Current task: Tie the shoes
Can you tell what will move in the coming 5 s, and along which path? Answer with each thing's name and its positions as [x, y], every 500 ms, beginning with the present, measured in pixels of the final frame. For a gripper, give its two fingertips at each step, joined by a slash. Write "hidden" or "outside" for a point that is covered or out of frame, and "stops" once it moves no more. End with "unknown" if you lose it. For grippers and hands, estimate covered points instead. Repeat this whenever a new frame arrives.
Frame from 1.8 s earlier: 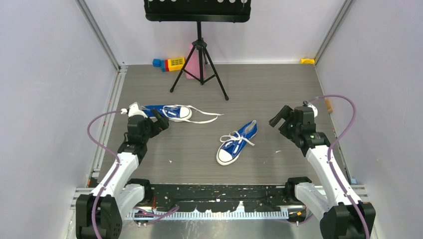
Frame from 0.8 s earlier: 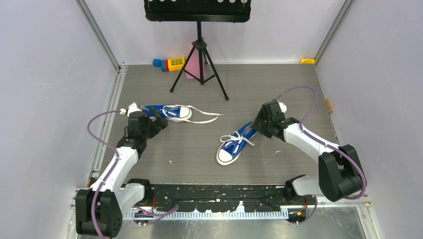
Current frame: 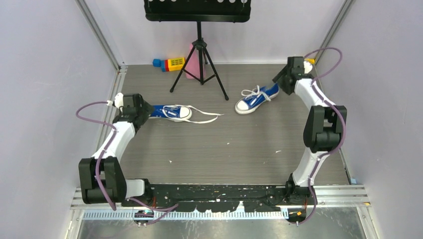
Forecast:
blue sneaker with white laces: [168, 113] [168, 113] [168, 113] [174, 114] [188, 126] [208, 140] [220, 137] stops
robot's left gripper: [140, 123]/[150, 110] [138, 120]/[146, 109] [145, 118]/[154, 104] [151, 108]/[158, 98] [174, 113]/[182, 109] [204, 133]/[213, 130] [212, 118]/[220, 117] [206, 112]/[219, 113] [199, 146]/[207, 147] [199, 149]/[207, 149] [196, 159]/[206, 160]
robot's right gripper: [274, 82]/[283, 90] [275, 80]/[287, 92] [249, 90]/[263, 98] [219, 101]/[233, 105] [213, 103]/[227, 106] [231, 119]/[244, 122] [227, 130]/[238, 133] [227, 122]/[236, 126] [235, 140]/[240, 141] [232, 168]/[233, 168] [204, 172]/[207, 171]

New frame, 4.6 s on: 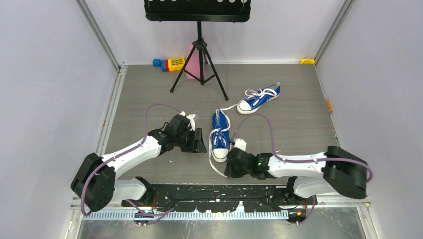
robot's left gripper: [198, 150]/[206, 151] [195, 160]/[204, 161] [198, 158]/[201, 159] [191, 151]/[191, 151] [190, 145]/[190, 145] [188, 141]/[189, 141] [184, 138]/[184, 138] [183, 137]/[183, 137] [183, 136]/[183, 136] stops
robot's right gripper: [225, 173]/[226, 173] [205, 166]/[209, 165] [237, 127]/[248, 131] [230, 116]/[240, 119] [227, 119]/[234, 121] [231, 117]/[231, 117] [229, 115]/[234, 116] [226, 125]/[235, 125] [236, 133]/[243, 132] [249, 135]/[259, 135] [234, 118]/[245, 118]

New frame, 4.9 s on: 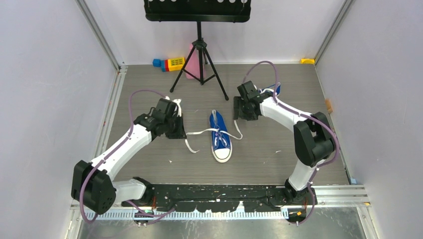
robot's left gripper: [185, 137]/[186, 137] [188, 133]/[188, 133] [206, 139]/[206, 139] [227, 137]/[227, 137] [220, 129]/[230, 131] [203, 128]/[213, 127] [207, 131]/[215, 130] [208, 132]/[214, 131] [211, 133]/[213, 132] [212, 133]/[213, 133] [215, 133]/[216, 133]
robot's right gripper: [235, 119]/[247, 119] [234, 122]/[238, 122] [236, 113]/[236, 113] [237, 110]/[237, 110] [236, 116]/[236, 116] [223, 130]/[223, 130] [211, 140]/[211, 140] [208, 138]/[213, 138] [221, 125]/[221, 125] [219, 130]/[219, 130] [216, 132]/[216, 132]

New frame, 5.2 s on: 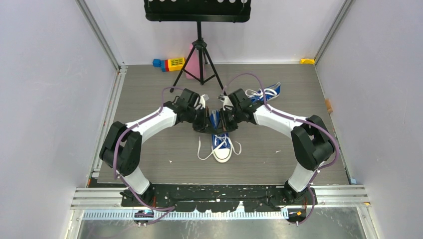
robot's left gripper: [216, 133]/[216, 133] [215, 134]/[216, 134] [214, 136]/[218, 134] [203, 142]/[211, 142] [202, 152]/[210, 155] [205, 155]/[211, 159] [207, 153]/[208, 153] [207, 146]/[208, 146] [210, 138]/[211, 138] [209, 137]/[211, 137] [208, 130]/[213, 131]

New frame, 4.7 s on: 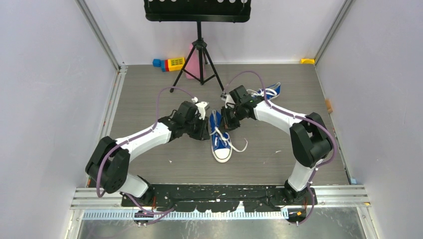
robot's left gripper: [206, 136]/[210, 137] [211, 124]/[217, 125] [215, 129]/[218, 129] [205, 126]/[211, 127] [213, 124]/[218, 126] [218, 125]/[220, 126] [218, 120]/[218, 120] [204, 118]/[204, 118] [204, 111]/[205, 111] [206, 113]/[206, 113] [204, 103]/[204, 103]
robot's right gripper: [218, 133]/[218, 133] [221, 133]/[221, 133] [221, 126]/[221, 126] [219, 123]/[219, 123] [219, 123]/[219, 123] [219, 121]/[219, 121] [218, 122]/[222, 122] [226, 130]/[238, 129] [225, 137]/[236, 136] [224, 137]/[228, 136] [230, 136]/[230, 136]

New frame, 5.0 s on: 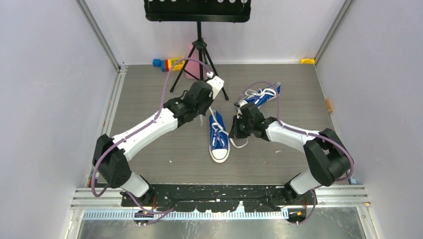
robot's left gripper: [204, 103]/[204, 103] [187, 116]/[187, 116] [176, 142]/[177, 142] [174, 141]/[174, 141] [181, 134]/[190, 136] [188, 134]/[196, 138] [194, 136]/[195, 136] [197, 129]/[197, 129] [200, 126]/[201, 126] [203, 125]/[203, 125] [204, 126]/[204, 126]
robot's right gripper: [230, 136]/[230, 136] [239, 138]/[239, 138] [256, 133]/[256, 133] [259, 133]/[259, 133] [248, 132]/[257, 134] [246, 129]/[257, 131] [243, 128]/[253, 130] [220, 126]/[228, 125] [211, 121]/[217, 121] [209, 120]/[213, 119] [208, 118]/[211, 118]

